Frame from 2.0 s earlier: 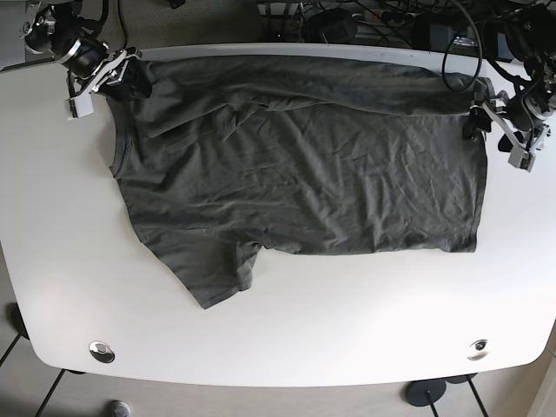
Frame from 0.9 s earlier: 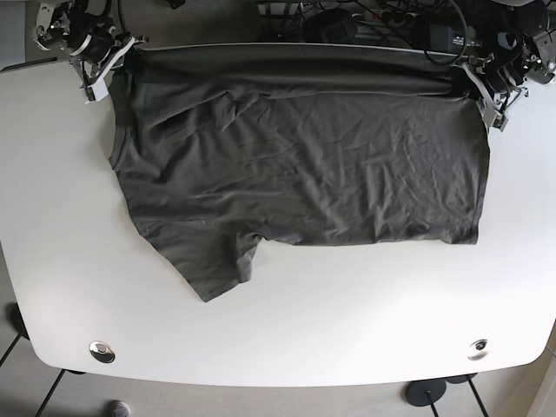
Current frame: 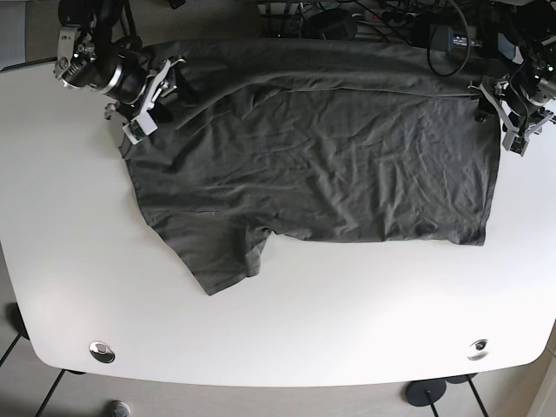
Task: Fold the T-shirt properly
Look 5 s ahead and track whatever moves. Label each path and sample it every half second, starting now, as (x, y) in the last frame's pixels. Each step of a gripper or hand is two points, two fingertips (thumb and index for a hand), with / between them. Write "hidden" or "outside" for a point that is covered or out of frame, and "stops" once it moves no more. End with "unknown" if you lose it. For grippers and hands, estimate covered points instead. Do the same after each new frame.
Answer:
dark grey T-shirt: (306, 146) (306, 146) (306, 146) (305, 146) (305, 147) (303, 148) (298, 147) (288, 144) stops
robot's left gripper: (505, 135)/(482, 126) (500, 131)/(476, 122) (500, 131)/(477, 123) (498, 122)/(475, 114) (498, 122)/(475, 114) (476, 101)/(453, 92) (476, 91)/(460, 86) (492, 101)/(475, 95) (512, 119)/(491, 114) (499, 141)/(472, 132) (508, 142)/(481, 135)
robot's right gripper: (195, 107)/(173, 121) (202, 128)/(194, 134) (201, 122)/(199, 123) (191, 158)/(189, 159) (196, 157)/(168, 172) (143, 74)/(113, 80) (121, 71)/(118, 72) (116, 67)/(102, 69) (113, 82)/(99, 86) (132, 160)/(100, 166) (150, 228)/(121, 229)

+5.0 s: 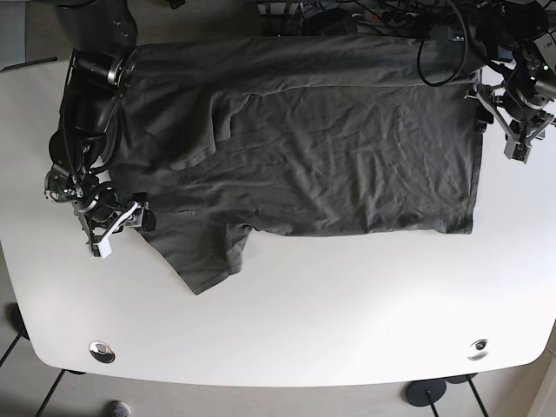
dark grey T-shirt: (288, 144) (288, 144) (289, 144) (292, 148) (295, 150) (292, 129) (291, 123) stops
robot's left gripper: (508, 142)/(481, 135) (506, 215)/(482, 216) (473, 235)/(453, 240) (463, 239)/(461, 239) (492, 247)/(490, 247) (492, 161)/(490, 161) (503, 154)/(480, 150) (453, 142)/(435, 135) stops
robot's right gripper: (150, 228)/(121, 229) (151, 226)/(149, 226) (158, 226)/(157, 226) (157, 228)/(155, 228) (124, 240)/(122, 241) (125, 161)/(123, 161) (128, 151)/(97, 151) (171, 194)/(142, 198) (192, 190)/(175, 194) (168, 196)/(166, 197) (138, 127)/(136, 128)

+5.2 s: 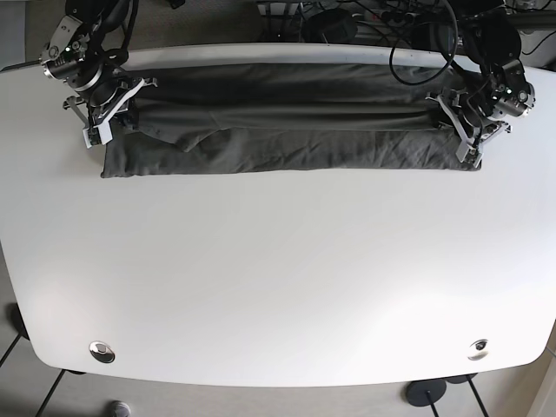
dark grey T-shirt: (291, 118) (287, 118) (284, 139) (284, 142) (283, 146) (262, 148) (235, 149) stops
robot's left gripper: (457, 139)/(439, 132) (461, 159)/(441, 150) (452, 148)/(435, 144) (471, 167)/(452, 161) (489, 148)/(459, 148) (458, 158)/(454, 158) (325, 161)/(321, 157) (298, 182)/(273, 160) (346, 176)/(333, 165) (354, 144)/(349, 141) (351, 153)/(346, 149)
robot's right gripper: (132, 124)/(129, 124) (145, 130)/(120, 134) (149, 124)/(144, 124) (140, 134)/(133, 134) (151, 133)/(144, 134) (151, 133)/(144, 134) (150, 133)/(143, 134) (155, 129)/(149, 130) (155, 131)/(149, 131) (94, 160)/(66, 152) (125, 153)/(99, 144)

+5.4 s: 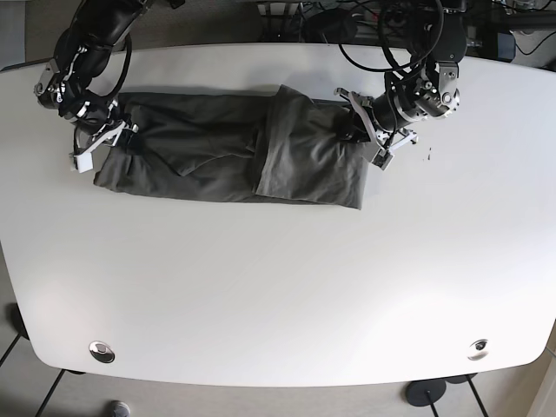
dark grey T-shirt: (235, 149) (230, 155) (279, 159) (279, 158) (280, 157) (282, 157) (285, 155) (283, 161) (289, 179) (304, 194) (313, 195)
robot's left gripper: (350, 149)/(345, 146) (343, 156)/(338, 154) (327, 156)/(322, 154) (356, 178)/(350, 177) (488, 161)/(483, 161) (472, 156)/(467, 155) (403, 166)/(398, 163) (316, 135)/(312, 131) (338, 201)/(333, 198) (344, 243)/(329, 230) (328, 226)/(290, 216)
robot's right gripper: (137, 151)/(132, 149) (139, 165)/(135, 165) (293, 171)/(289, 173) (310, 178)/(280, 192) (282, 176)/(249, 194) (360, 127)/(333, 150) (266, 184)/(234, 196) (231, 218)/(229, 219) (207, 190)/(206, 191) (266, 150)/(264, 152) (225, 173)/(223, 174)

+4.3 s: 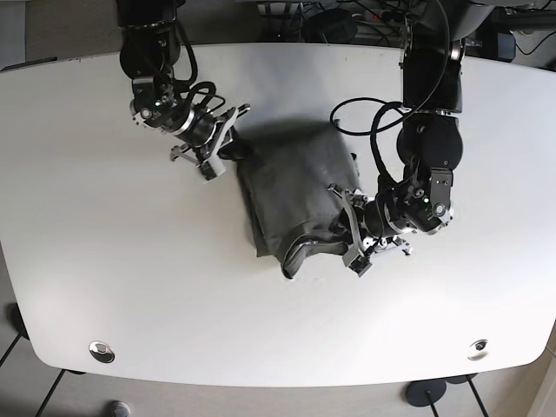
dark grey T-shirt: (301, 194) (310, 195) (361, 192) (513, 169) (544, 152) stops
salmon pink T-shirt: hidden hidden hidden hidden hidden hidden (255, 268) (245, 259) (242, 256) (246, 253) (248, 243)
robot's left gripper: (346, 245)/(336, 237) (329, 239)/(294, 224) (359, 218)/(326, 203) outside/(538, 159) (551, 237)/(520, 222) (365, 225)/(337, 195) (384, 145)/(343, 129) (406, 165)/(359, 155) (407, 177)/(360, 167) stops
robot's right gripper: (241, 158)/(239, 159) (246, 166)/(245, 167) (221, 174)/(219, 175) (222, 180)/(219, 181) (220, 191)/(218, 192) (180, 189)/(177, 190) (173, 144)/(171, 145) (189, 183)/(186, 183) (206, 231)/(173, 238) (235, 229)/(204, 236) (235, 190)/(232, 190)

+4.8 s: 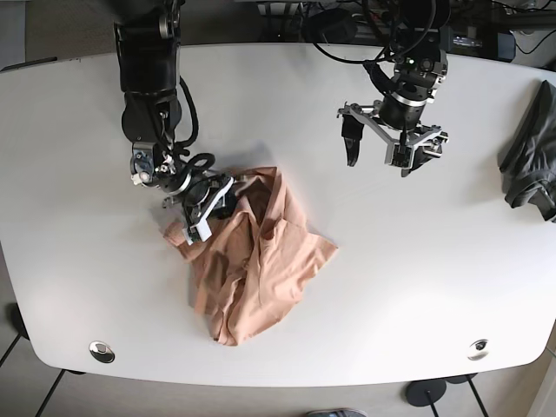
dark grey T-shirt: (544, 152) (544, 152) (544, 152) (544, 152) (544, 152) (544, 152) (544, 153) (542, 185) (535, 308) hidden hidden
salmon pink T-shirt: (248, 251) (248, 231) (248, 210) (249, 186) (251, 156) (253, 126) (253, 126) (253, 126) (252, 139) (238, 204) (232, 266)
human hand: outside outside outside outside outside outside outside (554, 230)/(545, 223) (544, 308)/(520, 318) outside outside
robot's left gripper: (406, 177)/(359, 167) (408, 185)/(361, 175) (408, 188)/(360, 179) (407, 180)/(359, 170) (407, 186)/(359, 177) (399, 186)/(351, 175) (399, 184)/(352, 173) (400, 186)/(352, 175) (399, 184)/(354, 174) (390, 178)/(347, 164) (408, 184)/(365, 172)
robot's right gripper: (232, 213)/(223, 215) (264, 144)/(235, 158) (253, 234)/(210, 249) (229, 242)/(203, 248) (236, 196)/(233, 197) (255, 172)/(215, 188) (212, 232)/(173, 234) (235, 220)/(210, 223) (228, 235)/(225, 235) (261, 369)/(258, 371) outside

